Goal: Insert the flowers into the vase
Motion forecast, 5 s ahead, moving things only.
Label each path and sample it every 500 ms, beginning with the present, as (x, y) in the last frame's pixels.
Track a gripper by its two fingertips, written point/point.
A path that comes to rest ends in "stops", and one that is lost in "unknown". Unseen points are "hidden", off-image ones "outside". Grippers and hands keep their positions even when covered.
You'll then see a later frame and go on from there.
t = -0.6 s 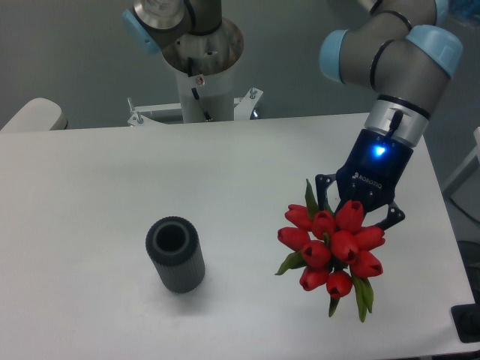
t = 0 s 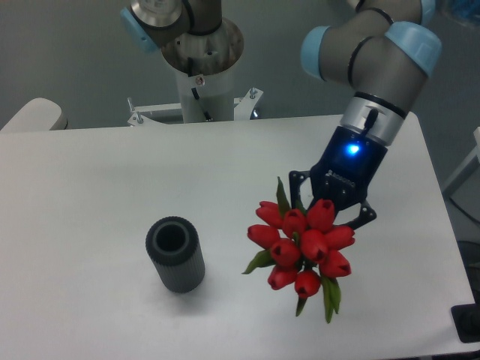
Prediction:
red tulip bouquet: (302, 249) (243, 251) (185, 254) (158, 212) (142, 182) (141, 166) (139, 169) (153, 190) (161, 203) (167, 214) (164, 220)
gripper: (311, 254)/(296, 245) (247, 254)/(232, 244) (194, 260)/(180, 249) (162, 237)/(150, 223) (146, 209)/(137, 195) (142, 202)/(134, 188) (141, 203)/(133, 190) (151, 223)/(143, 211) (164, 233)/(157, 221) (180, 244)/(159, 213) (192, 249)/(164, 209)

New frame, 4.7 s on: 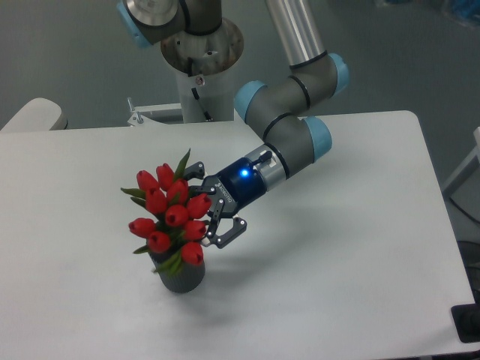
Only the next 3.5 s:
red tulip bouquet: (170, 219) (160, 221) (149, 223) (142, 225) (145, 225) (141, 223) stops
gripper: (185, 247)/(160, 209) (200, 249)/(172, 210) (200, 247)/(171, 208) (197, 239)/(169, 202) (224, 237)/(193, 203) (289, 231)/(252, 205) (358, 223)/(315, 201) (425, 195)/(388, 166)

